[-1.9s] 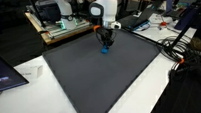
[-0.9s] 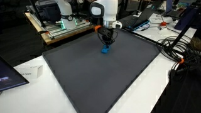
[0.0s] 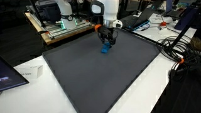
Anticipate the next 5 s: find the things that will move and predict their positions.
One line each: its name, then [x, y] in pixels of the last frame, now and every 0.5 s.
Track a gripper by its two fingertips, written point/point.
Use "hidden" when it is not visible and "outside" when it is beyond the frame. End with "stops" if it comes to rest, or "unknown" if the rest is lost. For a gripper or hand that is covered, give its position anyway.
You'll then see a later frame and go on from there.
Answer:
gripper: [110, 48]/[104, 44] [110, 46]/[103, 41] [111, 43]/[104, 38] [111, 42]/[104, 36] [111, 39]/[107, 34] [111, 36]/[110, 29] [104, 35]/[108, 29] [104, 34]/[107, 30] [105, 35]/[109, 31] [105, 36]/[110, 32] [104, 35]/[111, 33]

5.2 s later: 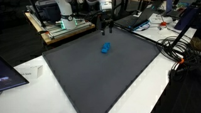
gripper: [104, 35]/[111, 33] [105, 34]/[112, 32] [104, 35]/[112, 34] [104, 37]/[112, 37] [105, 37]/[112, 37] [106, 39]/[113, 37] [107, 39]/[114, 37] [110, 39]/[115, 35] [110, 39]/[115, 36] [111, 41]/[115, 37] [112, 43]/[115, 38]

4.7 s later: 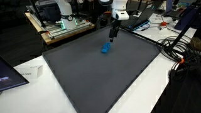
gripper: [112, 42]/[115, 37] [112, 43]/[115, 38] [112, 45]/[114, 39] [112, 46]/[114, 40] [112, 47]/[114, 41] [113, 49]/[114, 42] [114, 49]/[115, 42] [115, 47]/[115, 41] [114, 45]/[115, 40] [113, 44]/[114, 41] [117, 42]/[116, 40]

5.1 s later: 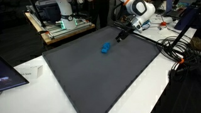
gripper: [118, 42]/[116, 39] [117, 42]/[116, 39] [118, 38]/[115, 37] [119, 38]/[116, 38] [117, 38]/[114, 38] [115, 34]/[111, 35] [115, 34]/[111, 35] [113, 33]/[110, 35] [112, 31]/[109, 32] [111, 28]/[109, 30] [111, 28]/[109, 29]

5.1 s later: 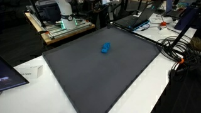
gripper: [112, 27]/[109, 29] [115, 28]/[111, 28] [112, 37]/[107, 35] [110, 41]/[105, 39] [110, 42]/[105, 40] [112, 42]/[106, 40] [112, 42]/[106, 40] [113, 43]/[107, 41] [114, 42]/[107, 39] [114, 42]/[106, 39] [113, 44]/[105, 40]

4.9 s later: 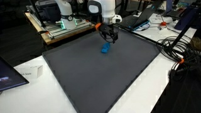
gripper: [114, 43]/[106, 40] [111, 45]/[104, 42] [109, 46]/[106, 44] [108, 45]/[107, 44] [107, 44]/[106, 44] [107, 44]/[106, 44] [109, 45]/[104, 42] [112, 43]/[104, 39] [111, 39]/[105, 34] [109, 35]/[103, 29] [107, 33]/[104, 26]

